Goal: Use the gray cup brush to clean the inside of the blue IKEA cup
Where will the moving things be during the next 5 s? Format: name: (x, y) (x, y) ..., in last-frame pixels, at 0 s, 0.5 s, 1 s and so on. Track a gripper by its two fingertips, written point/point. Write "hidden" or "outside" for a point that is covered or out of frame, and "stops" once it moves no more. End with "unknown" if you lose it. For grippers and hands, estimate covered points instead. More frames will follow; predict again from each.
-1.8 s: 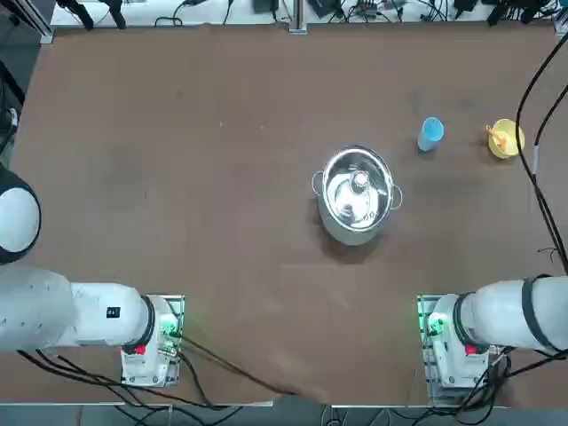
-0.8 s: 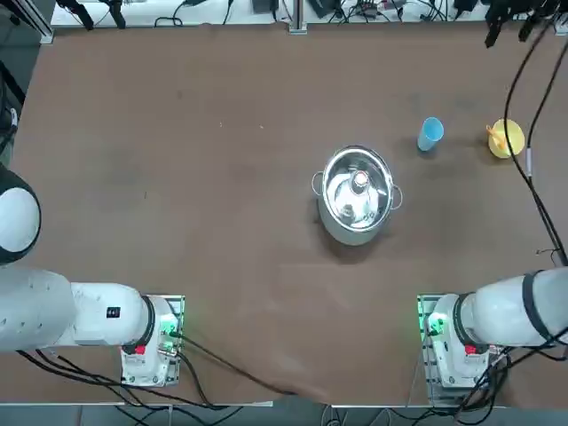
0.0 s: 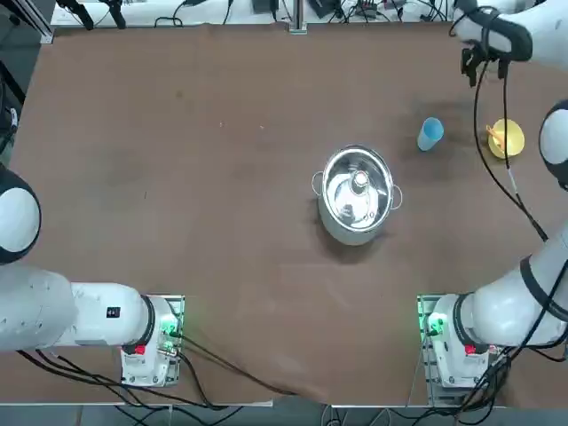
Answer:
right gripper: (472, 86)/(501, 78) (470, 107)/(495, 99) (474, 119)/(495, 112) (473, 130)/(493, 122) (476, 133)/(495, 126) (477, 134)/(496, 127) (479, 134)/(496, 127) (481, 134)/(497, 128) (483, 134)/(497, 129) stops

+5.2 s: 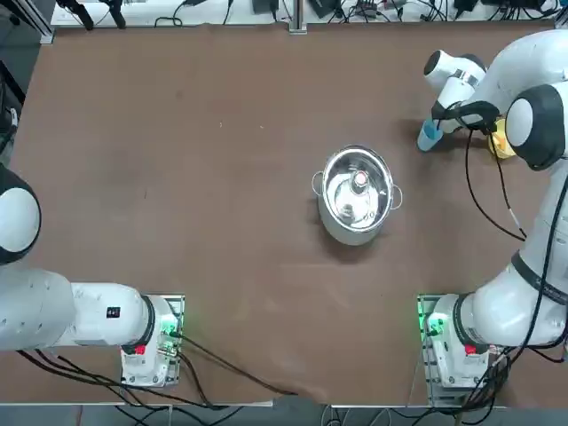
orange-handled cup brush: (497, 138) (498, 138) (504, 126) (506, 107) (496, 88) (481, 77) (465, 93) (449, 110) (438, 123) stops
right gripper: (487, 134)/(494, 130) (489, 133)/(493, 130) (494, 120)/(498, 118) (498, 97)/(503, 95) (487, 79)/(493, 78) (468, 73)/(474, 73) (457, 87)/(464, 88) (447, 102)/(453, 103) (440, 113)/(446, 114) stops

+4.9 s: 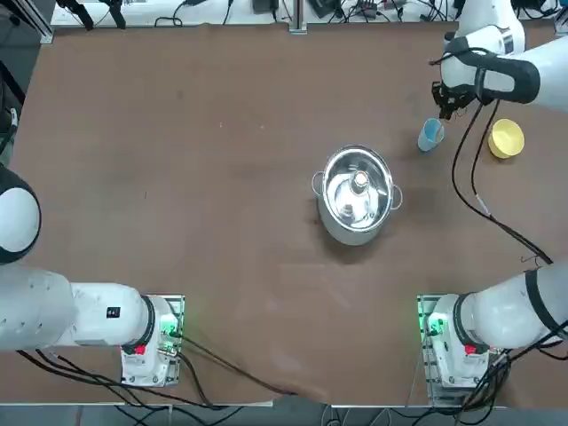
orange-handled cup brush: (441, 127) (440, 125) (438, 124) (435, 124) (432, 125) (433, 125) (436, 125) (439, 124) (435, 123) (430, 123) (430, 126)
right gripper: (442, 118)/(448, 119) (440, 115)/(447, 116) (438, 113)/(445, 114) (434, 115)/(441, 116) (430, 117)/(437, 118) (432, 117)/(438, 118) (435, 117)/(441, 118) (438, 116)/(445, 117) (435, 114)/(441, 114) (429, 114)/(435, 115) (430, 119)/(436, 120)

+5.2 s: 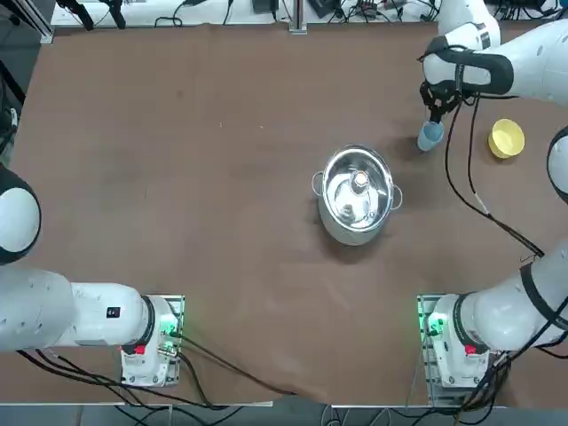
right gripper: (432, 122)/(438, 122) (436, 120)/(442, 121) (434, 114)/(440, 115) (431, 111)/(437, 112) (427, 112)/(434, 114) (428, 117)/(434, 118) (432, 121)/(438, 122) (436, 119)/(442, 120) (434, 112)/(440, 113) (429, 110)/(435, 111) (425, 114)/(431, 115)

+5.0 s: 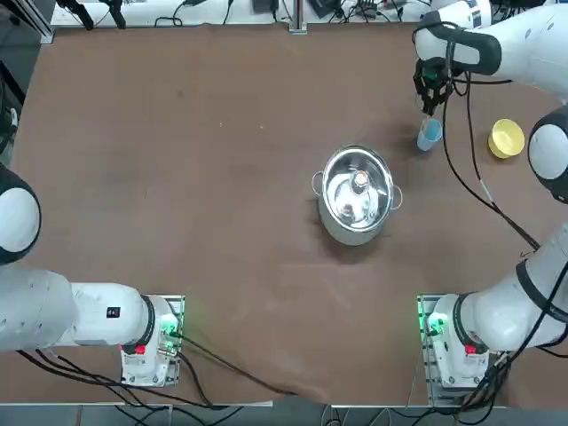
orange-handled cup brush: (426, 125) (430, 129) (435, 124) (447, 113) (468, 106) (501, 111) (513, 123) (512, 132) (508, 135) (504, 137) (500, 138)
right gripper: (425, 114)/(431, 115) (429, 118)/(436, 119) (434, 111)/(440, 112) (447, 96)/(454, 98) (468, 86)/(475, 87) (497, 94)/(504, 94) (508, 112)/(515, 111) (512, 124)/(518, 123) (509, 129)/(516, 127) (504, 131)/(512, 129) (494, 132)/(509, 130)

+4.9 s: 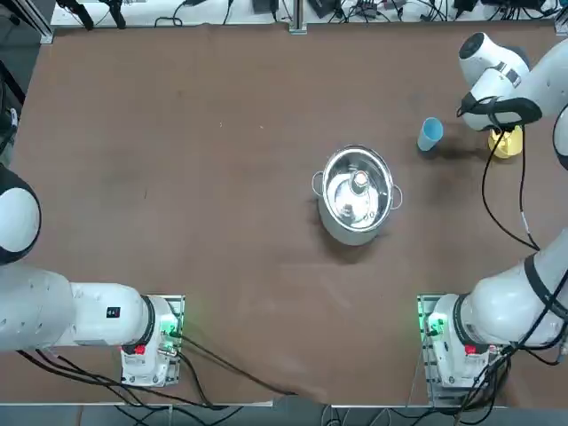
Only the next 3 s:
right gripper: (497, 133)/(509, 130) (482, 123)/(502, 121) (477, 97)/(502, 92) (484, 59)/(515, 52) (482, 34)/(515, 32) (481, 20)/(515, 23) (490, 25)/(525, 25)

